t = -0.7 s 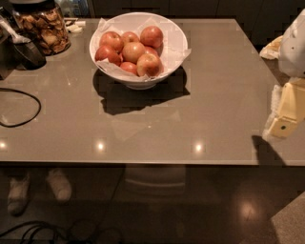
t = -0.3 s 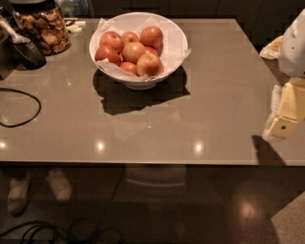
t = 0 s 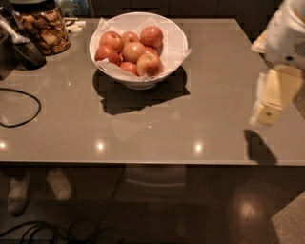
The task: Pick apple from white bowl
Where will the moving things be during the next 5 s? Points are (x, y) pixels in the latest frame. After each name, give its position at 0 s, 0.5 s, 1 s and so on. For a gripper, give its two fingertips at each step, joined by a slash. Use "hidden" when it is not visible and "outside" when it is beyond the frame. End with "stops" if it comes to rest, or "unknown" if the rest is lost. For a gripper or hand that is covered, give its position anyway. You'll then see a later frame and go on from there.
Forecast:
robot gripper with yellow fingers: (258, 126)/(261, 100) (240, 111)/(243, 86) (226, 96)/(229, 74) (213, 84)/(217, 64) (199, 75)/(204, 57) (184, 74)/(189, 56) (170, 72)/(174, 53) (160, 69)/(163, 51) (155, 68)/(159, 50) stops

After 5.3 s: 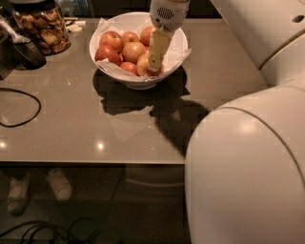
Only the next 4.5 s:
red-yellow apple: (149, 65) (149, 65) (149, 65) (149, 65) (149, 65) (150, 65) (149, 65) (149, 63) (149, 56) (148, 51)
robot gripper with yellow fingers: (153, 71)/(156, 51) (149, 73)/(153, 52) (147, 75)/(151, 53) (146, 76)/(150, 55) (145, 78)/(149, 56) (147, 77)/(150, 58) (147, 77)/(149, 59) (146, 75)/(149, 57) (146, 68)/(150, 51) (145, 62)/(149, 45)

